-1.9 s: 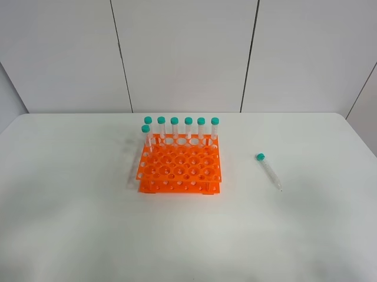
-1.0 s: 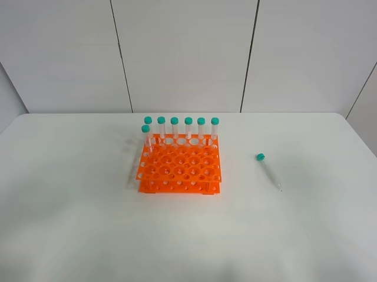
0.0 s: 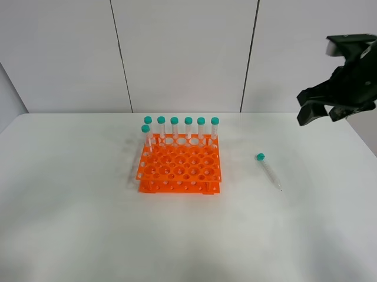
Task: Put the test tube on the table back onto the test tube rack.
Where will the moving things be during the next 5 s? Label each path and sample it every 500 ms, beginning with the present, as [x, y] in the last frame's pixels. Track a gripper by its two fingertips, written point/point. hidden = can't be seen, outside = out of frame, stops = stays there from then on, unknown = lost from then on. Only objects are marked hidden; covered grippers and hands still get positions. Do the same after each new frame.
clear test tube with green cap: [270, 171] [270, 171] [270, 171] [270, 171] [270, 171] [270, 171] [270, 171] [270, 171] [270, 171] [272, 169] [274, 111]
right gripper: [301, 125]/[333, 120] [291, 144]/[321, 139] [280, 162]/[308, 157] [270, 181]/[295, 176] [269, 182]/[294, 177] [267, 181]/[292, 177] [265, 180]/[289, 176] [266, 181]/[285, 177] [269, 183]/[282, 180] [274, 181]/[282, 179] [276, 124]/[284, 122]

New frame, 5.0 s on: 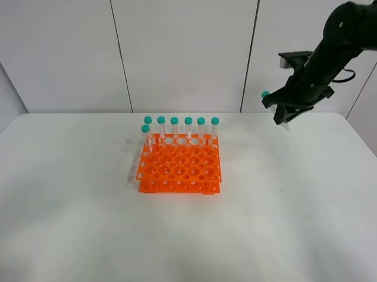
clear test tube with green cap: [276, 111] [254, 113] [231, 115] [219, 127] [222, 151] [227, 162] [237, 159] [246, 156] [252, 154] [240, 161] [231, 163]
right gripper: [277, 124]/[286, 122] [255, 129]/[263, 125] [232, 135]/[241, 127] [220, 149]/[229, 139] [222, 173]/[232, 162] [227, 186]/[237, 174] [234, 184]/[246, 172] [242, 182]/[255, 169] [246, 180]/[260, 168] [237, 185]/[249, 174] [229, 186]/[240, 175]

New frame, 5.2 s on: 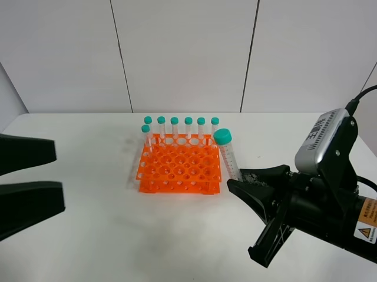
clear test tube with green cap: [230, 161] [230, 161] [230, 158] [230, 158] [230, 154] [230, 152] [230, 150] [231, 149] [236, 145] [231, 148] [228, 149]
left gripper: [64, 197]/[55, 150] [135, 150]/[120, 127] [221, 148]/[189, 123] [247, 157]/[211, 133] [258, 142]/[221, 118] [257, 135]/[228, 115] [250, 131]/[242, 122] [252, 128]/[244, 120] [256, 118]/[248, 111] stops
right gripper: [228, 184]/[239, 174] [227, 184]/[239, 174] [227, 182]/[239, 172] [227, 182]/[239, 172] [227, 178]/[239, 168] [227, 177]/[239, 166] [226, 175]/[239, 164] [225, 176]/[240, 164] [222, 179]/[241, 163] [216, 187]/[235, 168] [217, 191]/[234, 171]

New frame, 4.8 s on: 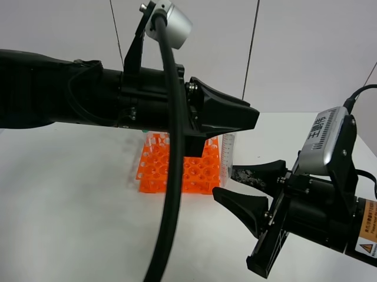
clear test tube with green cap: [228, 149] [227, 148] [227, 148] [227, 148] [226, 149] [226, 149] [226, 149] [226, 149] [226, 149] [222, 145] [200, 128]
left gripper: [258, 120]/[249, 112] [256, 118]/[247, 110] [255, 118]/[247, 110] [255, 118]/[247, 109] [254, 118]/[246, 109] [254, 118]/[246, 109] [254, 118]/[246, 109] [254, 118]/[246, 109] [254, 118]/[246, 109] [250, 116]/[242, 108] [225, 105]/[215, 97]
right gripper: [213, 193]/[232, 172] [224, 187]/[240, 169] outside outside outside outside outside outside outside outside outside

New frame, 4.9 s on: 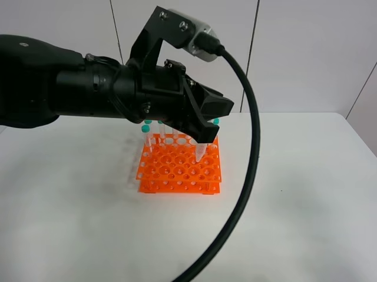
clear test tube with green cap: [205, 131] [174, 111] [170, 114] [164, 116] [158, 116] [158, 118] [160, 124] [161, 130] stops
left gripper: [232, 109]/[222, 100] [192, 84]/[182, 81] [183, 90]/[174, 89] [173, 94]/[165, 93] [165, 94]/[157, 93] [165, 96]/[157, 95] [167, 102]/[159, 101] [168, 108]/[161, 107] [169, 109]/[161, 107] [167, 108]/[160, 106] [166, 108]/[158, 107]

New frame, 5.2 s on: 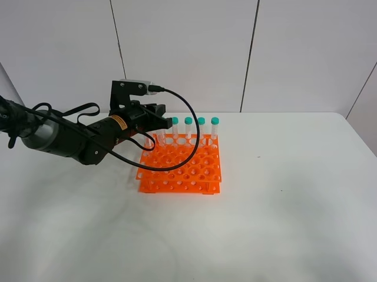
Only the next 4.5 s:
left gripper: [165, 109]/[157, 107] [165, 110]/[157, 109] [165, 111]/[157, 110] [165, 111]/[158, 110] [166, 112]/[158, 111] [166, 112]/[158, 111] [166, 114]/[158, 113] stops

